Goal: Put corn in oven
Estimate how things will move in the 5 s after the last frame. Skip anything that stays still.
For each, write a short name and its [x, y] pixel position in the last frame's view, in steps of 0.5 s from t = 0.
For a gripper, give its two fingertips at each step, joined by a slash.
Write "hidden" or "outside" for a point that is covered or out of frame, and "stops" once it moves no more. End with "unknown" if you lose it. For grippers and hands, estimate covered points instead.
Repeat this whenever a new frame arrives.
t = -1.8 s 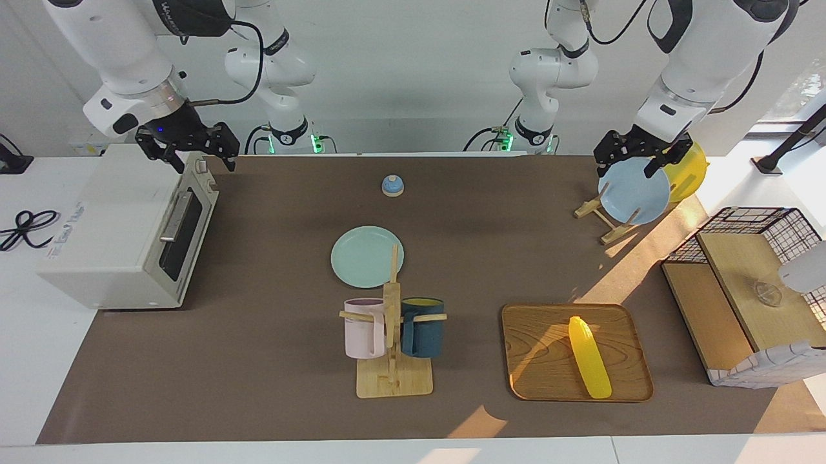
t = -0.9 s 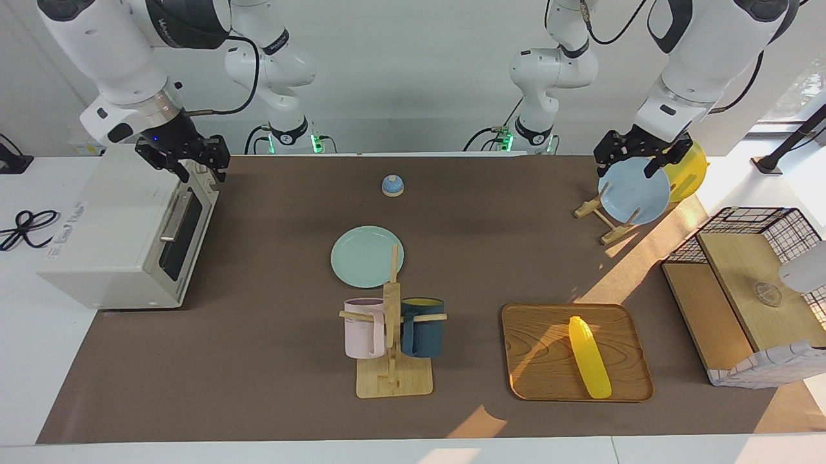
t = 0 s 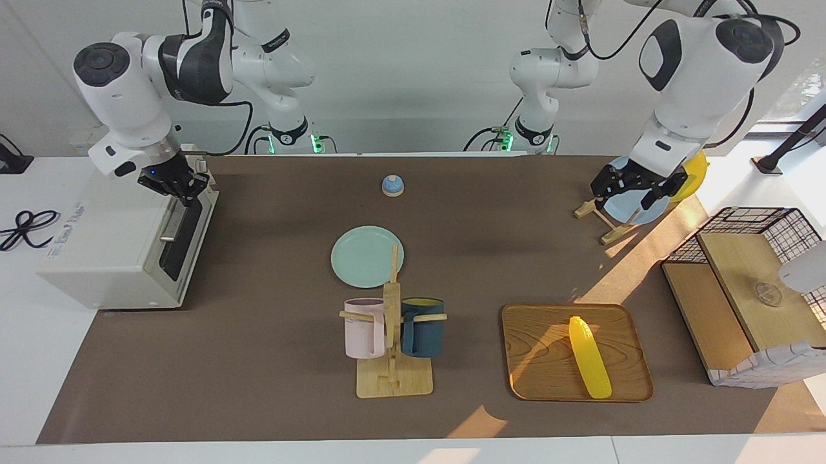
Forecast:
yellow corn cob: [590, 357] [590, 357] [590, 357] [590, 357] [590, 357] [590, 357] [588, 356] [581, 325] [534, 269] [468, 235] [410, 222]
oven door with glass window: [185, 237] [185, 237] [185, 237] [196, 239] [214, 246] [225, 254] stops
robot's left gripper: [601, 206]/[644, 205] [587, 271]/[628, 270] [574, 317]/[614, 317] [578, 349]/[617, 348] [572, 356]/[611, 357] [577, 359]/[610, 361] [577, 360]/[601, 362] [570, 332]/[594, 334] [524, 268]/[548, 270] [449, 235]/[472, 236] [393, 222]/[414, 223]
robot's right gripper: [188, 203]/[188, 203] [177, 208]/[178, 208] [179, 210]/[179, 210] [203, 215]/[204, 215] [253, 242]/[253, 242] [264, 257]/[265, 257] [250, 235]/[250, 235] [216, 192]/[216, 192] [213, 191]/[230, 193] [197, 188]/[241, 192] [192, 196]/[239, 197]

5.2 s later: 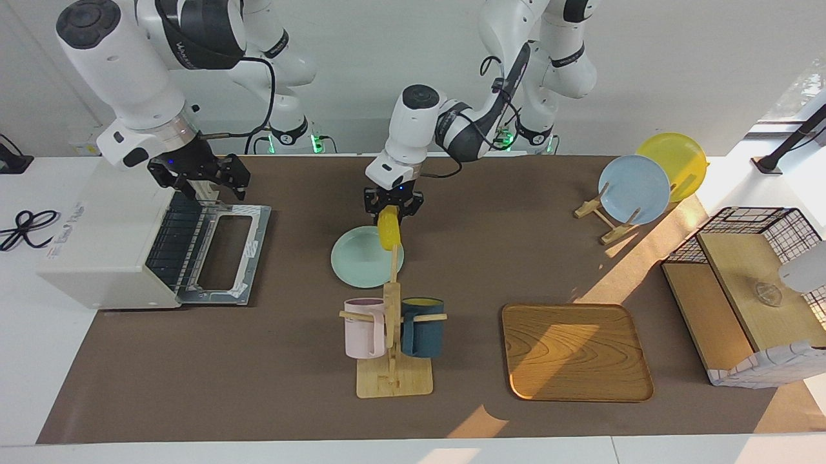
yellow corn cob: [388, 220] [369, 240] [371, 248] [372, 255] [372, 255] [372, 255] [372, 255] [372, 255] [372, 255] [371, 254] [362, 248]
robot's left gripper: [374, 225]/[394, 226] [355, 243]/[375, 244] [358, 247]/[379, 247] [370, 252]/[403, 250] [445, 256]/[482, 254] [529, 261]/[570, 261] [585, 219]/[628, 219] [593, 194]/[637, 193] [601, 185]/[646, 189] [597, 182]/[641, 184] [593, 183]/[637, 183]
robot's right gripper: [193, 197]/[239, 197] [193, 197]/[240, 197] [193, 197]/[239, 197] [192, 196]/[239, 196] [192, 193]/[238, 194] [303, 212]/[347, 211] [373, 237]/[412, 236] [390, 243]/[426, 242] [396, 250]/[423, 249] [400, 252]/[410, 252] [402, 250]/[404, 250]

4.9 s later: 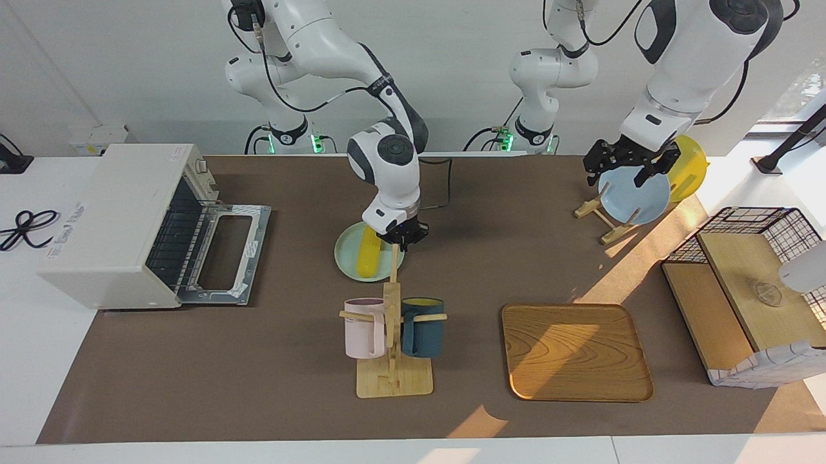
yellow corn cob: [369, 249] [340, 246] [290, 243] [240, 243] [207, 241] [184, 238] [179, 237] [180, 236] stops
light green plate: [369, 251] [347, 250] [301, 248] [252, 248] [218, 245] [196, 240] [185, 238] stops
robot's right gripper: [403, 251]/[405, 251] [389, 246]/[390, 246] [336, 238]/[337, 238] [286, 246]/[287, 246] [259, 235]/[260, 235] [226, 234]/[227, 234] [220, 234]/[221, 234] [215, 233]/[216, 233] [208, 230]/[223, 231] [210, 233]/[225, 233] [255, 246]/[263, 246]

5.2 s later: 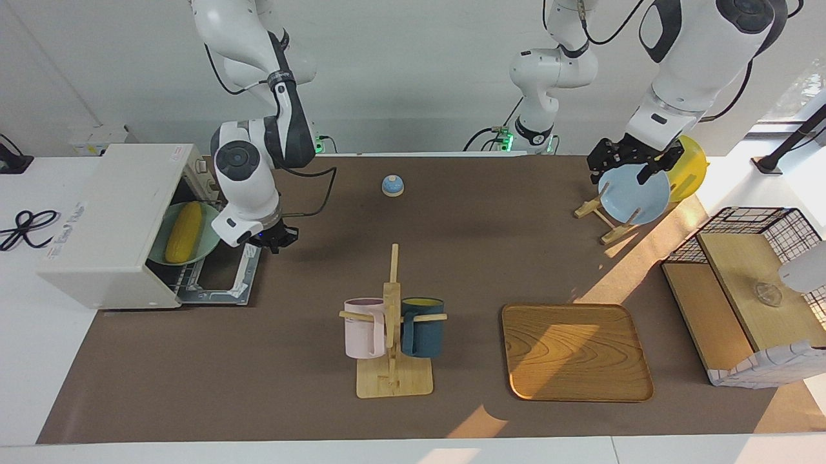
yellow corn cob: [185, 232] [185, 232] [185, 232] [184, 232] [181, 230] [164, 229] hidden hidden hidden hidden hidden
light green plate: [185, 233] [185, 233] [185, 233] [185, 233] [182, 232] [164, 230] hidden hidden hidden hidden hidden
oven door with glass window: [225, 254] [225, 254] [225, 254] [225, 254] [223, 251] [203, 242] [187, 238] stops
robot's right gripper: [274, 251]/[274, 251] [272, 256]/[272, 256] [269, 256]/[269, 256] [266, 255]/[266, 255] [260, 250]/[261, 250] [233, 231]/[234, 231] [178, 214]/[179, 214] [167, 199]/[179, 199] [163, 184]/[201, 180] [169, 180]/[218, 176] [168, 179]/[217, 176]

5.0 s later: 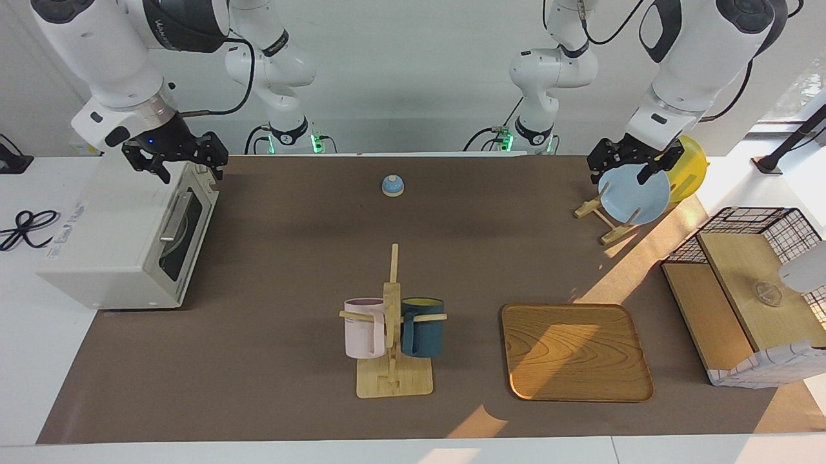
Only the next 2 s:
robot's right gripper: [168, 179]/[217, 176] [168, 178]/[217, 176] [167, 176]/[216, 175] [189, 176]/[237, 175] [186, 176]/[234, 175]

